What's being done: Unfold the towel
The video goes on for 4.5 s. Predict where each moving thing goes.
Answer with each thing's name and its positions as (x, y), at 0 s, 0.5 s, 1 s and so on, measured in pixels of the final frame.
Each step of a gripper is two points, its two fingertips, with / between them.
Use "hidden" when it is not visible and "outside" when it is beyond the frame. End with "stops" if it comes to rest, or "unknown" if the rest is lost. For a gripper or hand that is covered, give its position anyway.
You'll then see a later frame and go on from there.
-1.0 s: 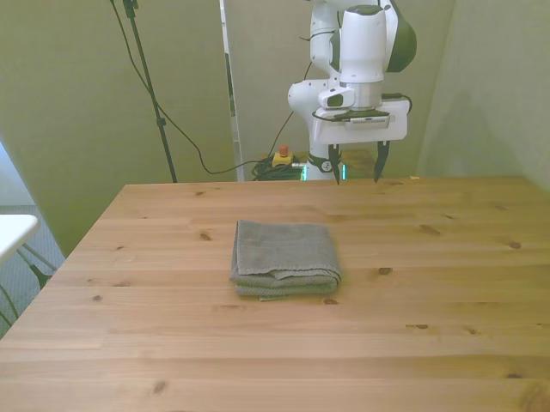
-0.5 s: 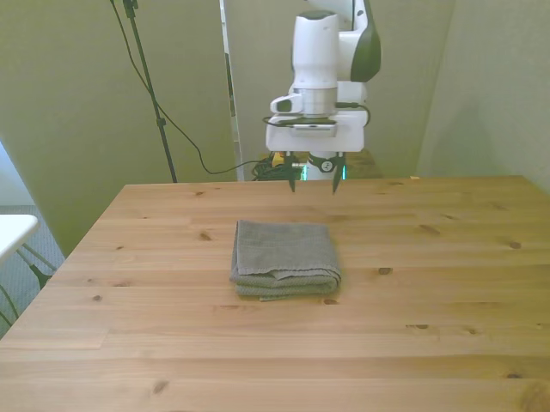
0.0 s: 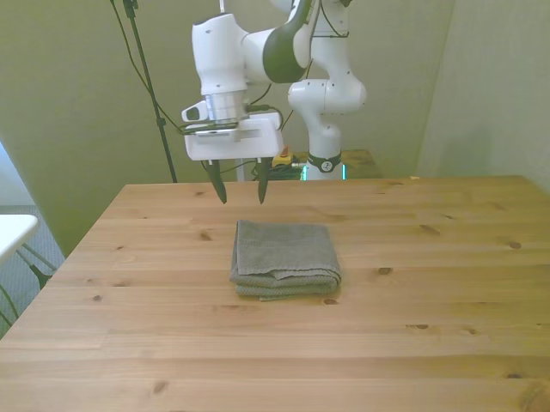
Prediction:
gray towel: (284, 259) (284, 259) (284, 259) (284, 259) (284, 259) (285, 259) (289, 258) (308, 256) (341, 255) (343, 258)
gripper: (225, 199)/(259, 200) (226, 221)/(257, 216) (242, 230)/(274, 221) (237, 231)/(264, 223) (243, 229)/(255, 225) (248, 227)/(251, 226) (269, 216)/(269, 216) (343, 200)/(343, 200) (404, 205)/(404, 205) (417, 216)/(417, 216)

